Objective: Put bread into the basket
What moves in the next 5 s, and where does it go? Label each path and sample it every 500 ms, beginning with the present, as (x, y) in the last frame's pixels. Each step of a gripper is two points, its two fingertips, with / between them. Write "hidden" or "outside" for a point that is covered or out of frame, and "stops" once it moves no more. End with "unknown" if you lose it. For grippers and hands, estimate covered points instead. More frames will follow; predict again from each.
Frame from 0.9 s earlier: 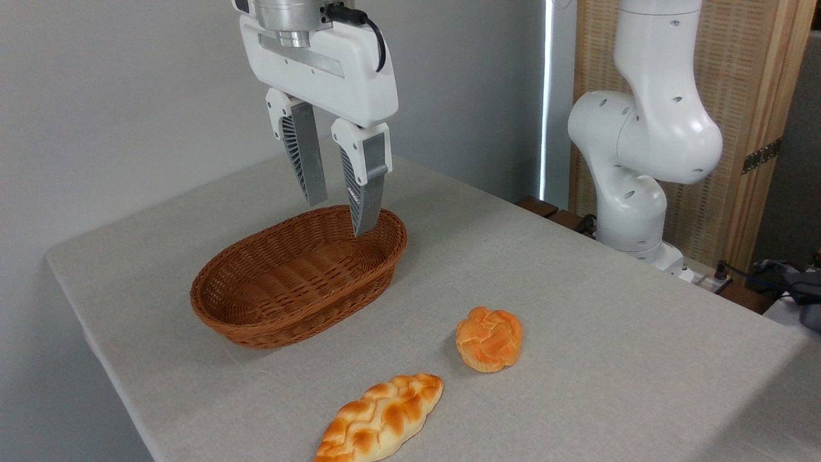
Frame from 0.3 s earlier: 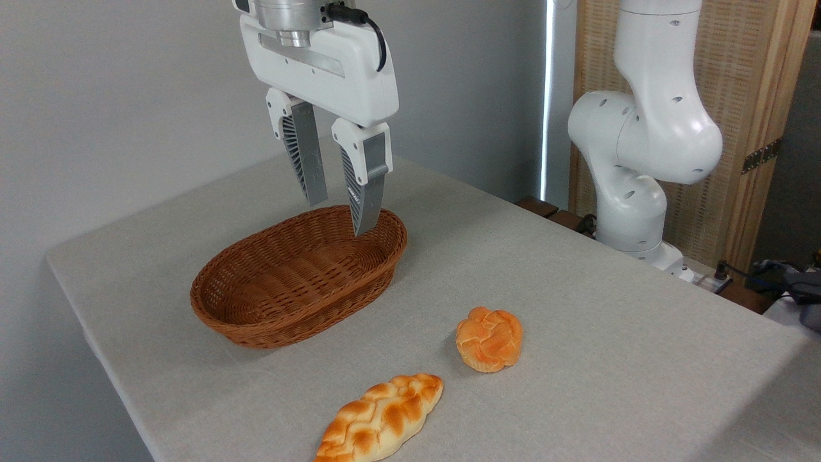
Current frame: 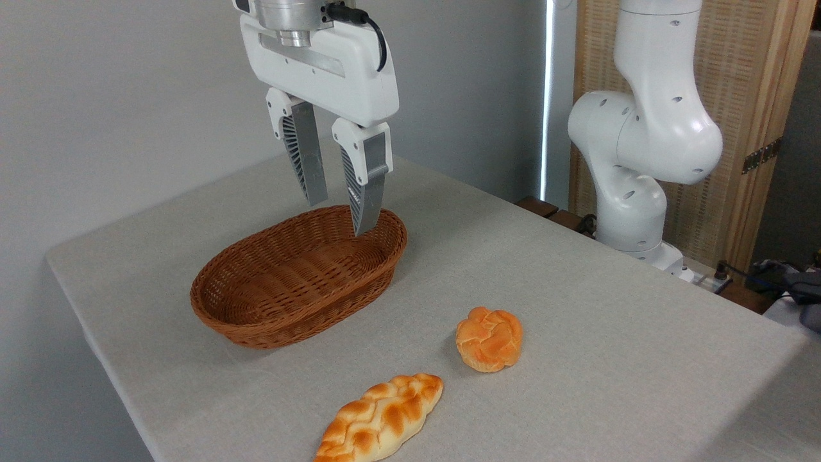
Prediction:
long braided bread: (380, 420) (380, 420) (380, 420) (380, 420) (380, 420) (379, 420) (377, 421) (374, 424) (373, 425) (372, 425) (360, 419)
robot gripper: (317, 203)/(364, 234) (321, 204)/(368, 235) (330, 220)/(379, 252) (356, 281)/(404, 314) (384, 346)/(431, 381) (397, 380)/(442, 418) (379, 399)/(423, 440) (363, 409)/(405, 452) (357, 413)/(394, 455) (357, 414)/(390, 454) (349, 405)/(377, 442)

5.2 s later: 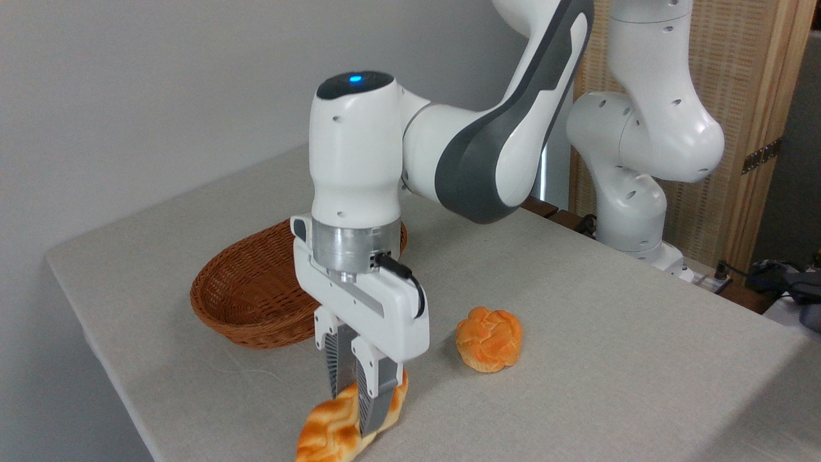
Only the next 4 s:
long braided bread: (351, 416) (341, 305) (311, 248) (292, 247) (276, 263) (304, 288) (309, 293) stops
robot gripper: (343, 399)/(369, 435) (330, 280)/(363, 311) (301, 225)/(329, 252) (281, 226)/(312, 254) (263, 240)/(299, 270) (260, 237)/(297, 266) (282, 209)/(323, 238) (302, 193)/(349, 217) (303, 198)/(348, 223)

